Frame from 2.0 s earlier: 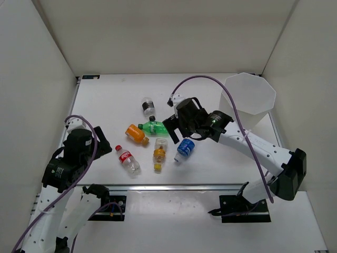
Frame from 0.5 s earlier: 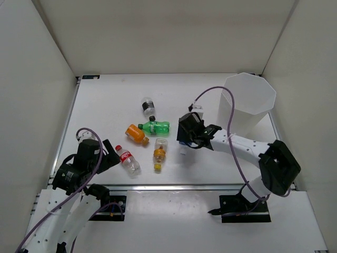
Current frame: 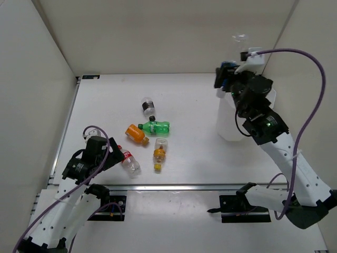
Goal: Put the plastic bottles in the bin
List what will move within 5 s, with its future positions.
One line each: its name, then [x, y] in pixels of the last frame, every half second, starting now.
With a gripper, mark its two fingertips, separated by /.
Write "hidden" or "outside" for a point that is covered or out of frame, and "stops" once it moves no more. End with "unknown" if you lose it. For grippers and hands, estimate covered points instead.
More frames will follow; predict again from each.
blue-label water bottle: [231, 66] [243, 105] hidden hidden hidden hidden hidden hidden hidden hidden hidden
red-label cola bottle: [128, 160] [128, 160] [128, 160] [128, 157] [142, 138] [157, 132] [180, 110] [203, 88] [230, 92] [237, 104] [237, 104]
clear bottle with yellow cap: [160, 153] [160, 153] [160, 153] [160, 153] [160, 153] [160, 153] [160, 153] [160, 153] [160, 153] [162, 151] [166, 147]
robot's left gripper: [107, 164]/[123, 155] [112, 162]/[127, 153] [114, 161]/[127, 151] [121, 161]/[131, 153] [140, 135]/[149, 129] [154, 128]/[162, 124] [158, 128]/[166, 125] [130, 118]/[144, 114] [107, 137]/[124, 130] [105, 140]/[122, 134] [102, 148]/[120, 141]
robot's right gripper: [218, 68]/[234, 68] [243, 81]/[266, 83] [235, 79]/[260, 80] [193, 113]/[213, 104] [171, 144]/[181, 133] [159, 142]/[167, 133] [157, 141]/[161, 137] [187, 105]/[196, 102] [244, 89]/[264, 93] [186, 98]/[207, 88] [155, 149]/[173, 143]

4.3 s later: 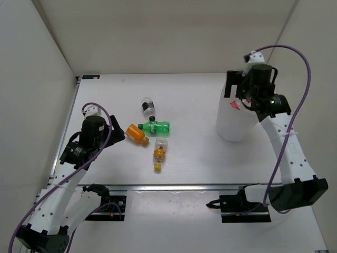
clear bottle with yellow cap: [160, 153] [164, 149] [169, 145] [176, 134] [241, 99] hidden hidden hidden hidden hidden hidden
green soda bottle: [155, 128] [155, 128] [155, 128] [155, 128] [155, 128] [155, 128] [155, 128] [155, 128] [153, 129] [156, 125] [213, 89]
robot's left gripper: [105, 138]/[123, 132] [103, 145]/[121, 138] [102, 150]/[119, 143] [103, 150]/[121, 143] [112, 143]/[129, 137] [115, 123]/[131, 117] [133, 110]/[149, 107] [124, 117]/[140, 113] [98, 129]/[115, 122] [97, 132]/[114, 125] [101, 132]/[118, 125]
robot's right gripper: [225, 88]/[248, 86] [162, 131]/[180, 123] [157, 152]/[172, 147] [170, 135]/[181, 132] [248, 81]/[262, 83] [242, 89]/[265, 90] [226, 90]/[248, 86] [173, 113]/[186, 99] [155, 138]/[159, 123] [156, 133]/[159, 125] [202, 79]/[213, 74]

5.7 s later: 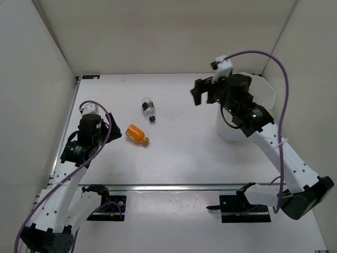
orange juice bottle: [137, 134] [141, 127] [145, 118] [165, 107] [251, 86] [251, 101] stops
black-label clear bottle: [148, 109] [148, 109] [148, 109] [148, 109] [148, 109] [148, 109] [148, 109] [149, 108] [153, 100] [191, 71] [247, 85]
robot's left gripper: [101, 135]/[118, 129] [95, 146]/[113, 139] [95, 148]/[113, 142] [98, 142]/[116, 136] [107, 136]/[124, 130] [104, 138]/[121, 132] [98, 149]/[115, 142] [99, 153]/[117, 146] [101, 151]/[119, 145] [113, 142]/[129, 136] [130, 135]/[146, 132]
robot's right gripper: [192, 90]/[212, 83] [135, 139]/[145, 126] [130, 140]/[135, 133] [159, 90]/[168, 82] [241, 81]/[258, 80] [193, 76]/[213, 68] [140, 100]/[155, 92] [143, 112]/[157, 106] [148, 103]/[155, 100] [185, 58]/[197, 55] [241, 83]/[252, 85]

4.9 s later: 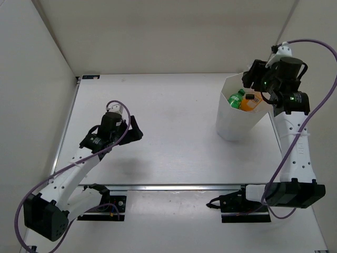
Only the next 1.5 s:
black-label clear bottle: [251, 81] [232, 98] hidden [232, 98]
robot's left gripper: [126, 138]/[142, 133] [135, 129]/[152, 126] [127, 126]/[144, 122] [111, 131]/[129, 126]
robot's right gripper: [243, 78]/[255, 79] [230, 80]/[250, 83] [184, 102]/[203, 92] [176, 149]/[193, 138]

